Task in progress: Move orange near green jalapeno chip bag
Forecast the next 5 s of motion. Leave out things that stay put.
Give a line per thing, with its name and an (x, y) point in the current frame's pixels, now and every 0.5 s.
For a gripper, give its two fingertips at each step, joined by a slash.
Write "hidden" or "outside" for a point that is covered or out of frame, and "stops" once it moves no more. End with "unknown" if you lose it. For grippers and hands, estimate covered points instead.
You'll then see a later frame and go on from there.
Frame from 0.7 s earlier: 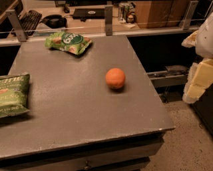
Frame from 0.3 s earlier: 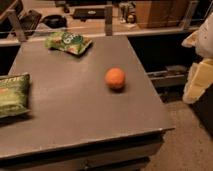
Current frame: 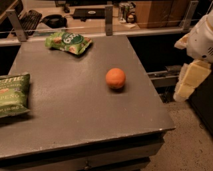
orange: (115, 78) (115, 78) (115, 78) (115, 78) (115, 78) (116, 76) (118, 67) (118, 67) (110, 70) (94, 73) (71, 73)
robot gripper: (178, 99)/(175, 45) (154, 97)/(153, 51) (137, 95)/(139, 54) (125, 95)/(128, 57) (116, 93)/(118, 64) (110, 88)/(112, 68) (114, 78)/(115, 59) (113, 78)/(115, 59) (105, 81)/(106, 62) (90, 84)/(91, 65) (67, 83)/(68, 65)

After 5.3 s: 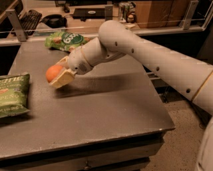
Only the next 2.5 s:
orange: (56, 75) (45, 79) (35, 84) (37, 92) (44, 92) (44, 92)
robot gripper: (52, 85)/(53, 67) (41, 90)/(42, 71) (31, 96)/(32, 75) (29, 106)/(30, 79) (32, 110)/(33, 74) (36, 108)/(38, 72)

